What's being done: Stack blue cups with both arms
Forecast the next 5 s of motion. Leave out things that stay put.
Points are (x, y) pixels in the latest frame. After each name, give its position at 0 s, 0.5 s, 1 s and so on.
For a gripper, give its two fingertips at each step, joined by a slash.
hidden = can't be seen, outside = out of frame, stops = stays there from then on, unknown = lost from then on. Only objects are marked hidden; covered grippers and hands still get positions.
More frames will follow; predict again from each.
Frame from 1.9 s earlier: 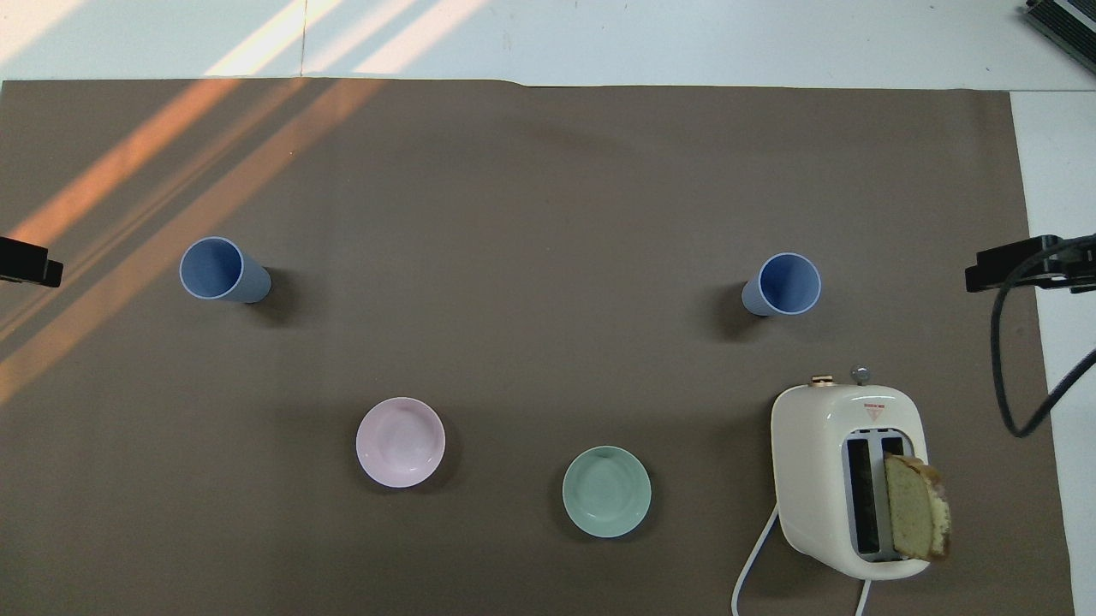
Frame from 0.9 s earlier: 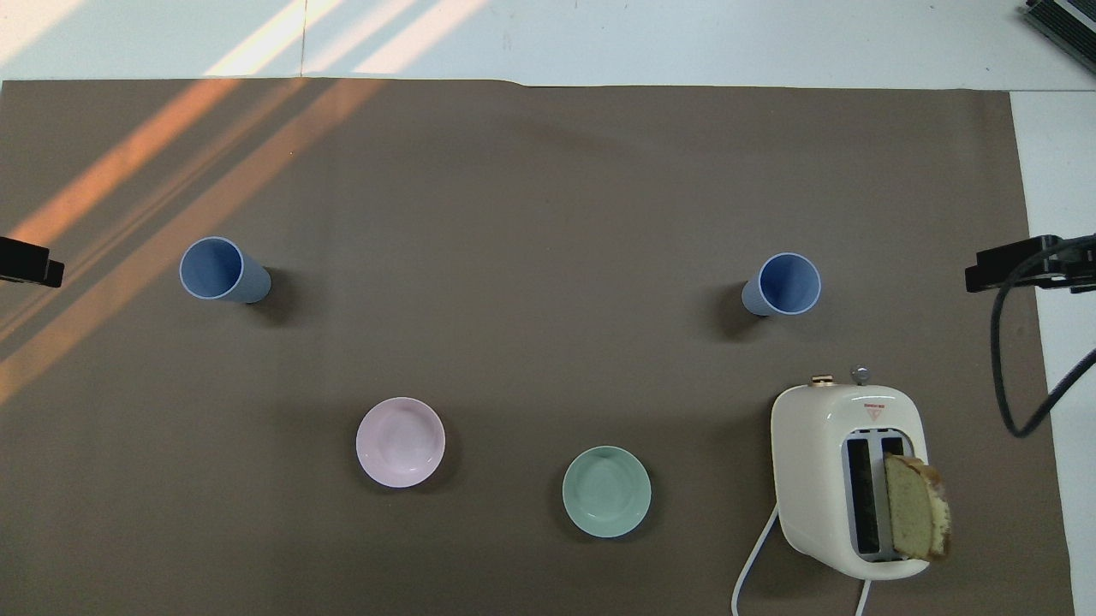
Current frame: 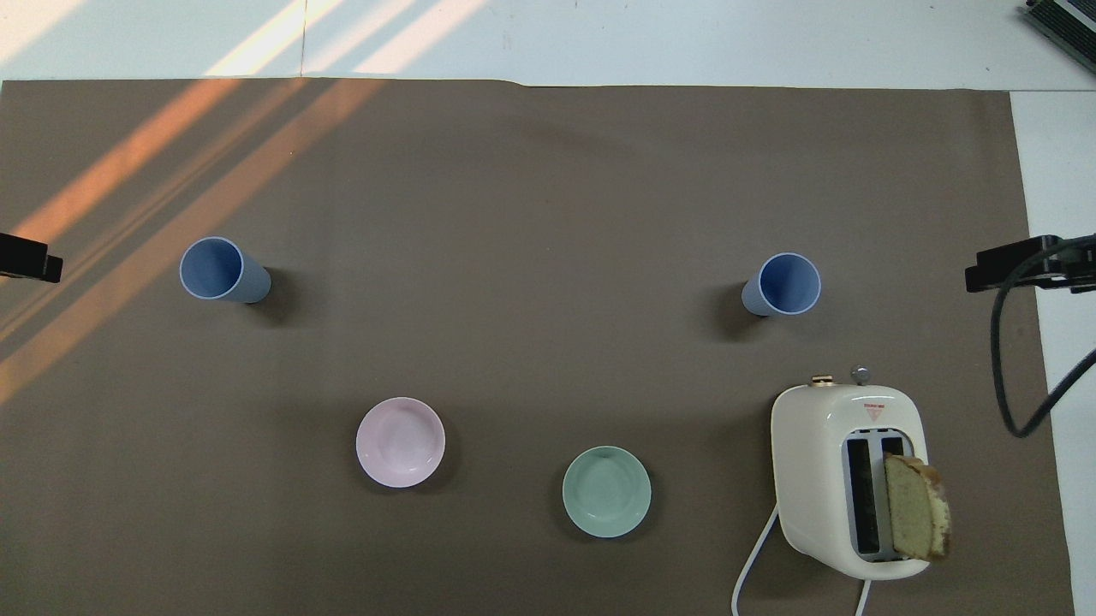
blue cup: (223, 270) (223, 270) (223, 270) (223, 270) (223, 270) (282, 256) (424, 284) (502, 314) (521, 312) (528, 318) (528, 318)
robot's left gripper: (47, 267)/outside (95, 223)/(2, 216) (154, 246)/(78, 237) (214, 255)/(152, 249) (210, 267)/(193, 265) (230, 246)/(227, 246) (410, 279)/(408, 279) (496, 320)/(494, 320) (503, 307)/(473, 305) (456, 286)/(387, 284) (240, 257)/(159, 247)
robot's right gripper: (1072, 280)/(974, 279) (1072, 280)/(974, 279) (1072, 280)/(974, 279) (1072, 280)/(974, 279) (1073, 280)/(975, 279) (1074, 280)/(976, 279) (1074, 278)/(976, 276) (992, 259)/(910, 258) (872, 266)/(806, 264) (842, 284)/(782, 282) (812, 285)/(802, 284)

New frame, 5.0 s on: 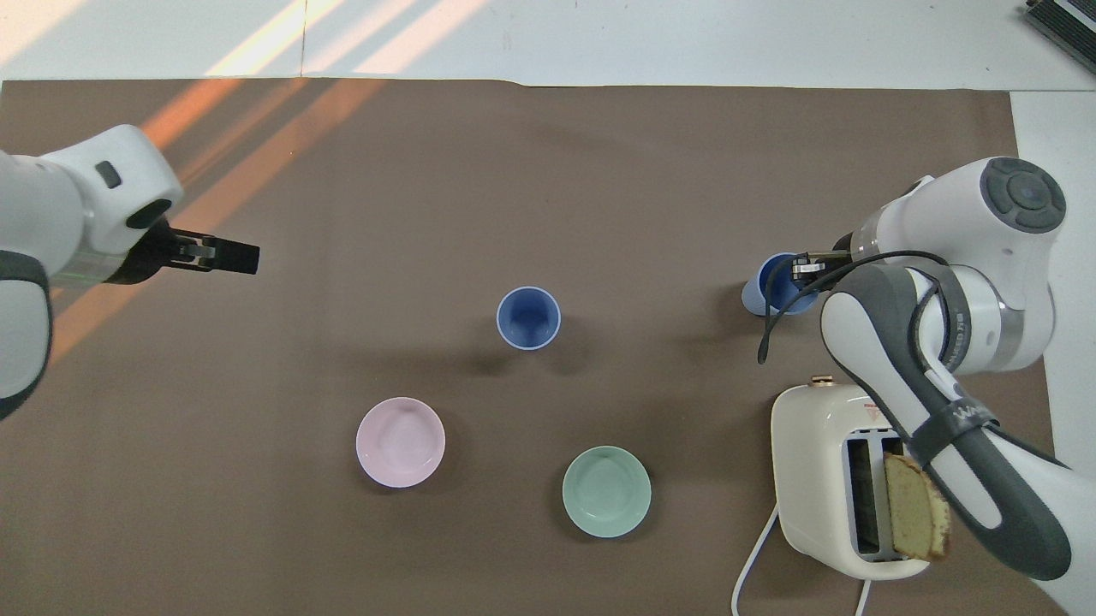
blue cup: (783, 284) (770, 248) (646, 250) (571, 283) (525, 309) stops
robot's left gripper: (255, 260)/(176, 250) (116, 233)/(24, 225) (94, 236)/(2, 228) (85, 253)/outside (85, 253)/outside (87, 253)/outside (84, 250)/outside (83, 250)/outside (90, 252)/outside (75, 260)/outside (74, 262)/outside
robot's right gripper: (814, 285)/(800, 285) (805, 250)/(802, 250) (676, 258)/(673, 257) (564, 292)/(561, 292) (568, 314)/(565, 313) (567, 316)/(564, 315) (562, 307)/(559, 307) (582, 307)/(541, 304) (658, 290)/(579, 284) (927, 263)/(829, 258) (1056, 239)/(958, 236)

